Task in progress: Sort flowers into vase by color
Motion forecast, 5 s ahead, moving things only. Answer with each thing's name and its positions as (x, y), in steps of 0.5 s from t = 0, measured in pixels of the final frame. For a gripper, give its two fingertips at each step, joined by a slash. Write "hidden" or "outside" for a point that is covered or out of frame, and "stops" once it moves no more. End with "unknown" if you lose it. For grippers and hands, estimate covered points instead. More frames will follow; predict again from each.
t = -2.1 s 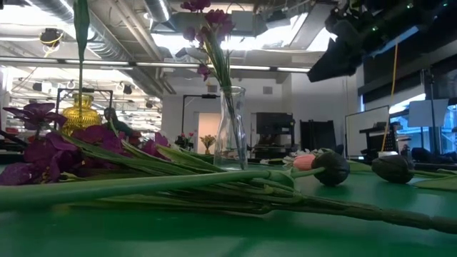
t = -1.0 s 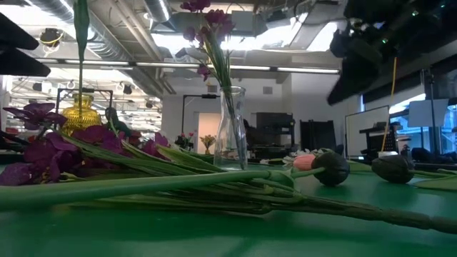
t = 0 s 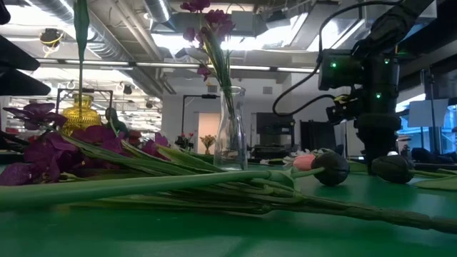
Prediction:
pink tulip: (344, 166) (336, 122) (328, 78) (323, 52) hidden hidden hidden hidden hidden hidden hidden
robot's left gripper: (69, 93)/(64, 75) (77, 87)/(73, 72) (83, 57)/(79, 38) outside outside outside outside outside outside outside outside
robot's right gripper: (348, 161)/(348, 159) (346, 159)/(346, 159) (325, 112)/(326, 112) outside outside outside outside outside outside outside outside

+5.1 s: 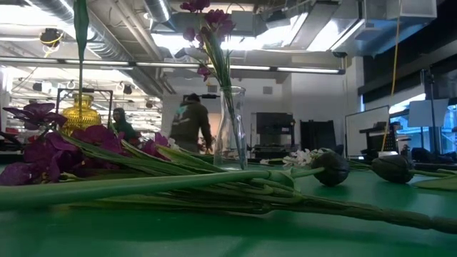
pink tulip: hidden hidden hidden hidden hidden (109, 31) (116, 37) (121, 48) (116, 52) stops
pink tulip: (81, 39) (81, 39) (81, 39) (86, 40) (92, 41) (97, 42) (97, 42) (99, 44) stops
robot's left gripper: outside outside outside outside (112, 18)/(112, 18) (110, 11)/(110, 11) (117, 38)/(117, 38) (121, 61)/(121, 60) (113, 55)/(114, 46) (106, 39)/(104, 22) (96, 12)/outside
robot's right gripper: outside outside outside outside outside outside outside outside outside outside outside/(255, 7)

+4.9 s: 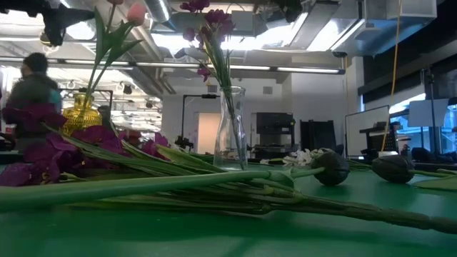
white flower bunch: (318, 159) (318, 159) (318, 159) (318, 159) (316, 156) (309, 154) (298, 94) (294, 11) hidden (236, 4) (234, 5)
robot's left gripper: (98, 17)/outside (94, 3)/outside (94, 7)/outside (94, 11)/outside (94, 16)/(94, 2) (94, 16)/(94, 2) (94, 4)/outside outside outside outside outside
robot's right gripper: outside (283, 61)/(285, 63) (316, 125)/(323, 125) (324, 145)/(331, 146) (315, 153)/(322, 155) (314, 148)/(315, 148) (288, 90)/(288, 90) outside outside outside outside

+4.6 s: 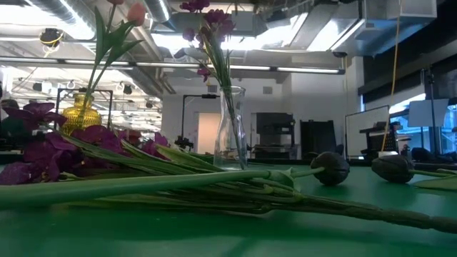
white flower bunch: (236, 4) (234, 5) (233, 6) hidden hidden (203, 55) (180, 129) stops
robot's right gripper: outside outside outside outside outside outside outside (291, 11)/(281, 21) (277, 104)/(268, 106) (262, 135)/(253, 134) (250, 136)/(244, 133)

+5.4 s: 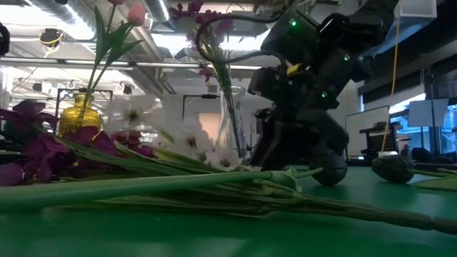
white flower bunch: (189, 145) (191, 152) (228, 80) (286, 12) hidden hidden hidden hidden hidden hidden hidden
robot's right gripper: (252, 160)/(246, 156) (258, 159)/(257, 158) (261, 76)/(261, 76) outside outside outside outside outside outside outside outside

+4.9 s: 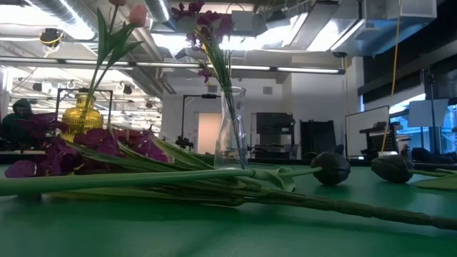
white flower bunch: hidden hidden hidden hidden (96, 12) (86, 16) (98, 27) (96, 27) (89, 25) (96, 36) (95, 39)
robot's left gripper: outside outside outside outside outside outside (103, 16)/(103, 16) outside (96, 12)/(96, 12) (105, 25)/(105, 24) (103, 34)/(101, 20)

